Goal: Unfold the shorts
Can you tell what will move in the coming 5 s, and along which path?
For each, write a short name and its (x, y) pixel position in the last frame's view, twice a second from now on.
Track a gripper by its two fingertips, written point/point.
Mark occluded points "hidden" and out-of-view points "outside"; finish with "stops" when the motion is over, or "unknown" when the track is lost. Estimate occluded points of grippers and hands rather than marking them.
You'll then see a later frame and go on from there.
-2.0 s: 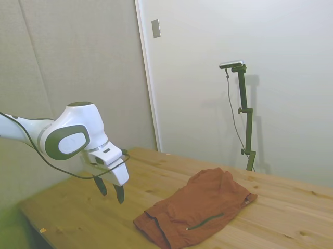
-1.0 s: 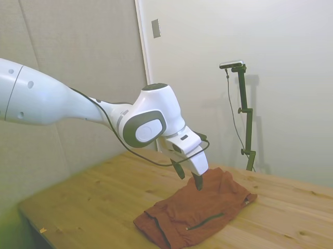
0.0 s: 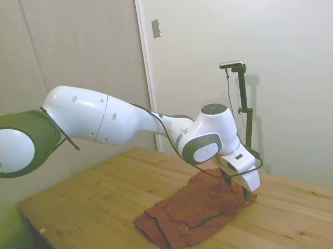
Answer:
rust-orange shorts: (195, 207) (195, 207) (195, 207) (195, 207) (195, 207) (195, 207) (196, 204) (194, 196) (193, 195) (193, 198) (193, 199)
gripper: (247, 197)/(231, 184) (248, 199)/(232, 186) (246, 200)/(231, 187) (244, 200)/(233, 190) (240, 198)/(235, 194) (234, 187)/(234, 187) (203, 159)/(203, 159) (182, 144)/(182, 144) (166, 141)/(166, 141) (163, 157)/(163, 157) (167, 161)/(164, 160)

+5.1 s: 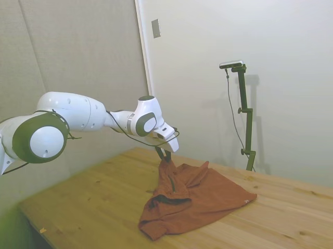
gripper: (168, 161)/(165, 159) (174, 148)/(165, 144) (192, 150)/(178, 145) (190, 181)/(172, 177) (201, 195)/(180, 190) (203, 199)/(183, 193) (197, 199)/(178, 193) (192, 201)/(176, 196) (188, 200)/(179, 197) (180, 192)/(179, 192) (139, 168)/(139, 168)

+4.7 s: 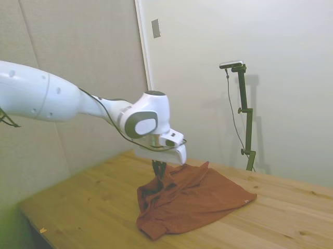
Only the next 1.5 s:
rust-orange shorts: (191, 200) (185, 199) (180, 199) (174, 198)
gripper: (166, 182)/(166, 181) (130, 170)/(130, 170) (113, 192)/(113, 192) (109, 200)/(109, 200)

